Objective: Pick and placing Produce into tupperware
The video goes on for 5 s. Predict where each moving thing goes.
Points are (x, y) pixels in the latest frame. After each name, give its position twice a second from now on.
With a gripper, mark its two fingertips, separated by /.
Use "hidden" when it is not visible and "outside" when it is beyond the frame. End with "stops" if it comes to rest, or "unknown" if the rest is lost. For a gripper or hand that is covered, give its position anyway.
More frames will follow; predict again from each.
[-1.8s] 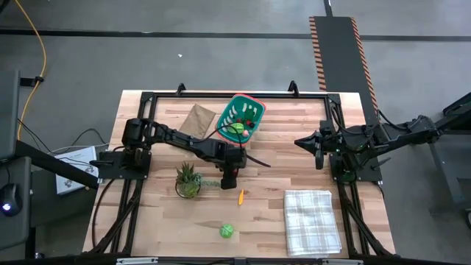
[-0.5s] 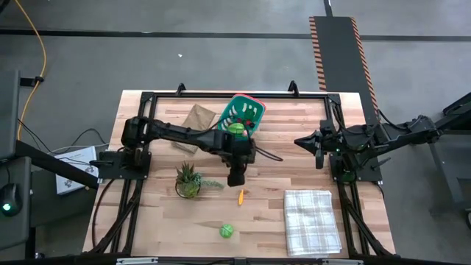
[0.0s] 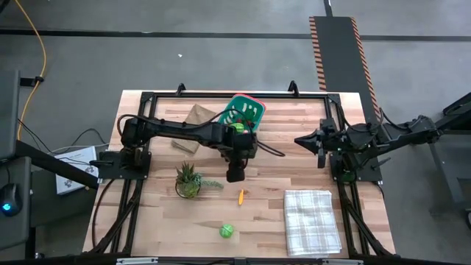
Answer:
robot's left gripper: (242, 162)/(242, 167) (244, 160)/(244, 165) (241, 132)/(242, 136) (234, 102)/(236, 106) (235, 100)/(236, 103) (238, 112)/(239, 115) (241, 110)/(242, 113) (242, 109)/(243, 113) (239, 113)/(240, 117) stops
robot's right gripper: (294, 140)/(294, 140) (295, 139)/(295, 139) (296, 133)/(296, 133) (297, 127)/(297, 127) (298, 122)/(298, 122) (292, 126)/(292, 126) stops

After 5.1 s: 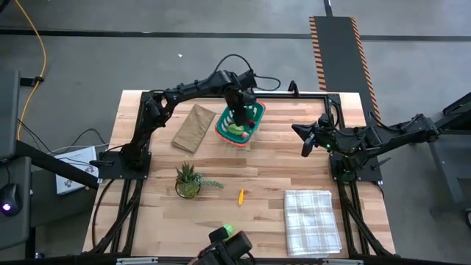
robot's left gripper: (241, 114)/(242, 116) (233, 117)/(233, 117) (230, 122)/(230, 122) (218, 114)/(218, 114) (204, 123)/(204, 123) (209, 170)/(209, 170) (207, 188)/(207, 188) (204, 209)/(204, 209) (206, 232)/(206, 232) stops
robot's right gripper: (292, 126)/(292, 126) (290, 129)/(290, 129) (290, 130)/(290, 130) (290, 130)/(290, 130) (290, 130)/(290, 130) (289, 131)/(289, 131) (288, 138)/(288, 138) (287, 150)/(287, 150) (286, 156)/(286, 156) (284, 158)/(284, 158) (280, 161)/(280, 161)

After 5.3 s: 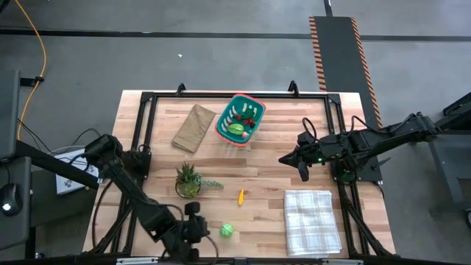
robot's left gripper: (210, 233)/(210, 233) (222, 225)/(220, 236) (224, 217)/(219, 233) (226, 212)/(219, 231) (229, 218)/(222, 237) (231, 219)/(224, 237) (231, 221)/(224, 239) (229, 227)/(221, 244) stops

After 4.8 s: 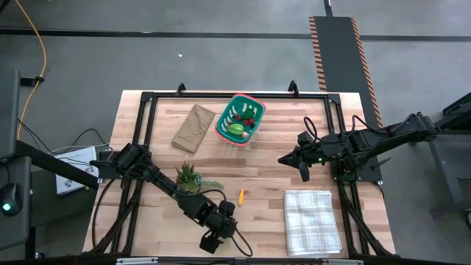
round green toy cabbage: (224, 234) hidden hidden hidden hidden hidden (249, 185) (250, 151) (246, 124) (240, 105) (239, 108)
robot's left gripper: (231, 226)/(223, 243) (230, 228)/(225, 241) (230, 229)/(225, 240) (230, 229)/(225, 240) (238, 224)/(233, 235) (244, 206)/(241, 219) (250, 180)/(250, 193) (252, 148)/(254, 159) (242, 122)/(244, 132) (234, 101)/(239, 110) (238, 102)/(242, 110)
robot's right gripper: (278, 161)/(278, 161) (278, 161)/(278, 161) (278, 161)/(278, 161) (278, 161)/(278, 161) (278, 161)/(278, 161) (287, 154)/(287, 154) (294, 148)/(294, 148) (293, 147)/(293, 147) (293, 140)/(293, 140) (294, 131)/(294, 131) (292, 129)/(292, 129)

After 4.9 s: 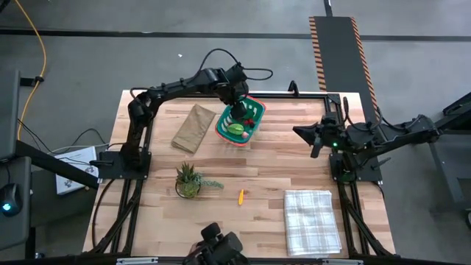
round green toy cabbage: (239, 106) (239, 114) (239, 119) stops
robot's left gripper: (237, 100)/(241, 108) (236, 107)/(240, 115) (239, 109)/(243, 118) (238, 114)/(242, 123) (232, 116)/(234, 123) (227, 132)/(229, 141) (210, 151)/(215, 161) (219, 190)/(225, 198) (223, 196)/(231, 202) (220, 189)/(228, 195) (228, 188)/(236, 194)
robot's right gripper: (293, 128)/(293, 128) (285, 132)/(285, 132) (283, 132)/(283, 132) (283, 133)/(283, 133) (282, 137)/(282, 137) (281, 143)/(281, 143) (280, 151)/(280, 151) (281, 155)/(281, 155) (281, 156)/(281, 156) (281, 156)/(281, 156) (280, 148)/(280, 148)

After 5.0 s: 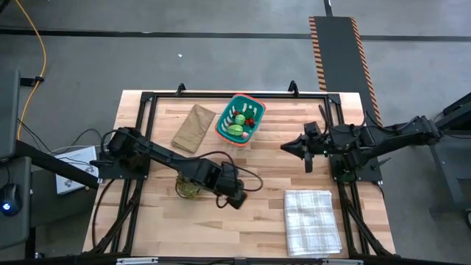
robot's left gripper: (228, 188)/(236, 194) (228, 190)/(238, 193) (239, 196)/(249, 198) (242, 198)/(253, 200) (241, 201)/(252, 202) (229, 193)/(240, 195) (232, 193)/(242, 195) (233, 191)/(244, 193) (234, 191)/(245, 194) (234, 196)/(245, 199) (236, 196)/(246, 198)
robot's right gripper: (280, 148)/(280, 148) (284, 144)/(284, 144) (285, 152)/(285, 152) (285, 152)/(285, 152) (286, 155)/(285, 155) (288, 154)/(288, 154) stops

